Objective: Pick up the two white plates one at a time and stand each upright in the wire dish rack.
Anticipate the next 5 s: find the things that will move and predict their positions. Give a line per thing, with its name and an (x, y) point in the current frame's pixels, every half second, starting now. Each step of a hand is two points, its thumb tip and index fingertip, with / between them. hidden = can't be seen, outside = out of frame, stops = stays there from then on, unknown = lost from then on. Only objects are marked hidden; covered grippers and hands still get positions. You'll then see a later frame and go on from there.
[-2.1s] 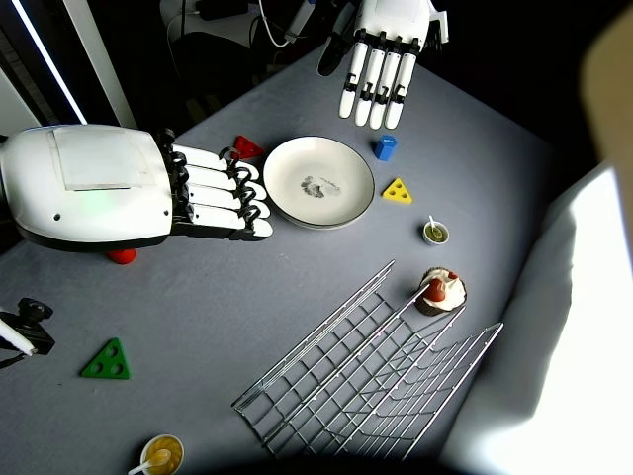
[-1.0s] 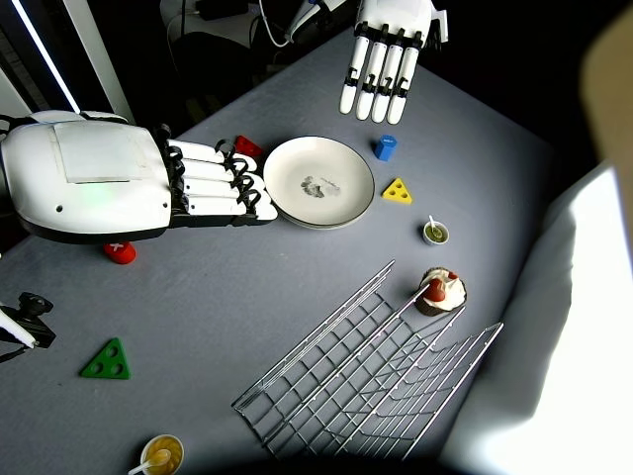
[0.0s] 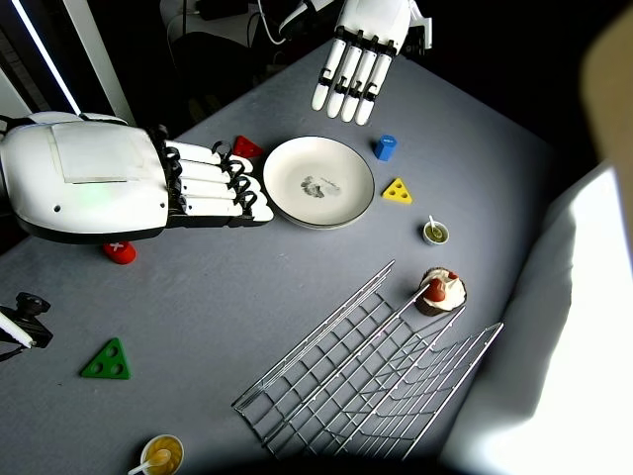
white plate with dark rim and central print: (318, 181) (318, 181) (318, 181) (318, 181) (318, 181) (318, 183) (315, 192) (313, 198) stops
left robot hand: (151, 165)/(251, 166) (151, 165)/(251, 166) (149, 168)/(248, 169) (149, 167)/(248, 167) (150, 167)/(249, 166) (156, 171)/(251, 167) (169, 191)/(258, 176) (192, 232)/(288, 187) (230, 256)/(311, 196) (257, 249)/(320, 197) (266, 240)/(315, 196)
right robot hand: (282, 34)/(315, 109) (279, 43)/(308, 121) (271, 53)/(295, 132) (279, 72)/(309, 147) (284, 86)/(312, 158) (282, 91)/(310, 162) (273, 103)/(302, 175) (262, 112)/(292, 184) (259, 117)/(289, 188) stops

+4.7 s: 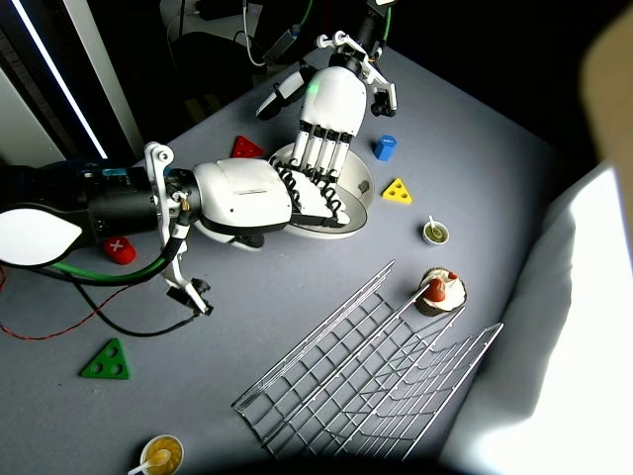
white plate with dark rim and central print: (313, 203) (311, 202) (311, 203) (311, 211) (315, 220) (335, 232) (356, 243) (376, 287) (390, 332) (383, 371) (382, 377)
left robot hand: (262, 241)/(320, 195) (269, 239)/(311, 197) (275, 233)/(304, 196) (279, 218)/(305, 188) (286, 207)/(314, 182) (307, 214)/(348, 187) (327, 221)/(383, 192) (341, 248)/(399, 243) (356, 277)/(409, 295) (353, 327)/(397, 353) (361, 340)/(397, 369)
right robot hand: (258, 117)/(290, 187) (259, 116)/(290, 186) (262, 113)/(295, 184) (275, 102)/(315, 175) (289, 93)/(334, 167) (303, 87)/(353, 158) (317, 80)/(371, 149) (323, 70)/(378, 137) (324, 60)/(375, 127) (315, 53)/(357, 122) (299, 40)/(324, 106)

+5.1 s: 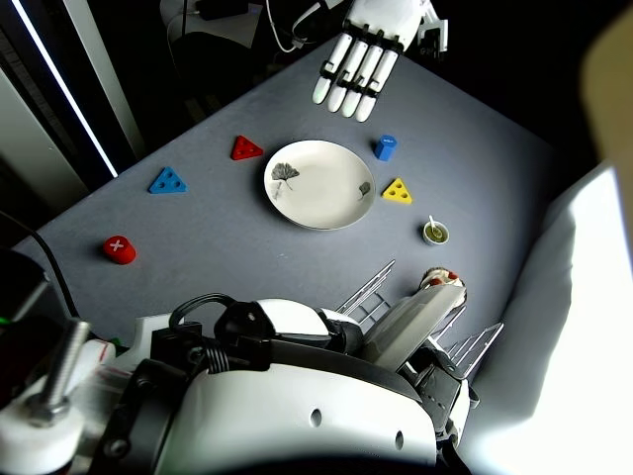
left robot hand: (363, 340)/(398, 370) (363, 342)/(396, 368) (358, 348)/(392, 372) (354, 351)/(387, 374) (369, 322)/(433, 376) (391, 278)/(481, 379) (364, 243)/(449, 318) (307, 214)/(377, 214) (267, 197)/(329, 154) (253, 201)/(315, 160) (247, 203)/(309, 161)
right robot hand: (296, 38)/(316, 102) (294, 42)/(311, 108) (293, 45)/(309, 112) (293, 46)/(310, 114) (292, 48)/(308, 117) (291, 50)/(307, 120) (292, 57)/(310, 129) (295, 68)/(315, 141) (297, 78)/(318, 151) (296, 86)/(317, 156) (296, 90)/(317, 159)

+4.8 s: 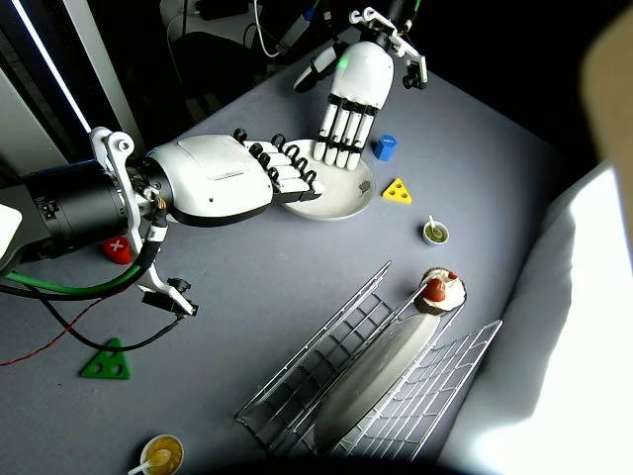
white plate with ginkgo leaf prints: (321, 179) (324, 175) (327, 171) (328, 168) (328, 168) (324, 177) (318, 192) (311, 202) (302, 195) (314, 171) (319, 164)
left robot hand: (245, 203)/(307, 163) (248, 203)/(313, 158) (251, 204)/(320, 152) (258, 204)/(325, 151) (270, 205)/(326, 156) (274, 207)/(318, 165) (273, 210)/(305, 176) (272, 208)/(296, 181) (271, 190)/(300, 159) (281, 163)/(317, 126) (284, 151)/(327, 112)
right robot hand: (296, 90)/(316, 159) (295, 89)/(317, 158) (295, 89)/(317, 157) (295, 88)/(318, 156) (295, 88)/(318, 156) (299, 88)/(325, 157) (307, 89)/(339, 158) (316, 88)/(354, 157) (331, 82)/(381, 149) (336, 78)/(389, 145) (334, 72)/(387, 140)

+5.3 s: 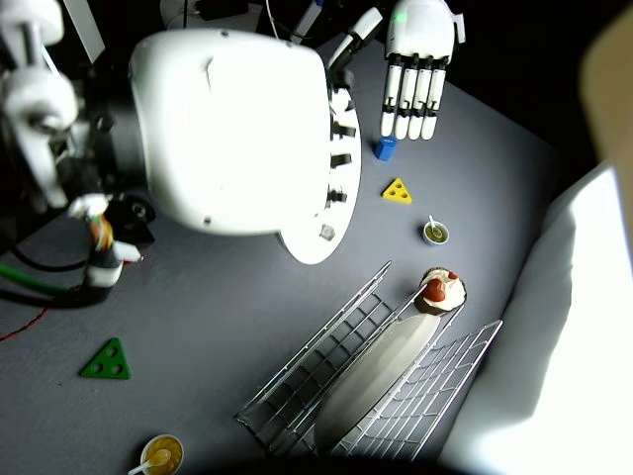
white plate with ginkgo leaf prints: (315, 169) (328, 174) (347, 220) (344, 266) (342, 299) (342, 321) (343, 329) (347, 331) (351, 335) stops
left robot hand: (279, 154)/(324, 116) (286, 155)/(335, 124) (296, 191)/(338, 170) (294, 228)/(335, 215) (300, 262)/(342, 251) (311, 288)/(352, 278) (315, 297)/(354, 289) (318, 304)/(356, 300) (329, 281)/(381, 314) (339, 243)/(413, 296) (322, 181)/(429, 250)
right robot hand: (330, 68)/(385, 136) (324, 56)/(376, 116) (324, 52)/(371, 118) (324, 49)/(370, 116) (324, 51)/(373, 118) (322, 54)/(374, 121) (310, 53)/(359, 123) (306, 51)/(357, 121) stops

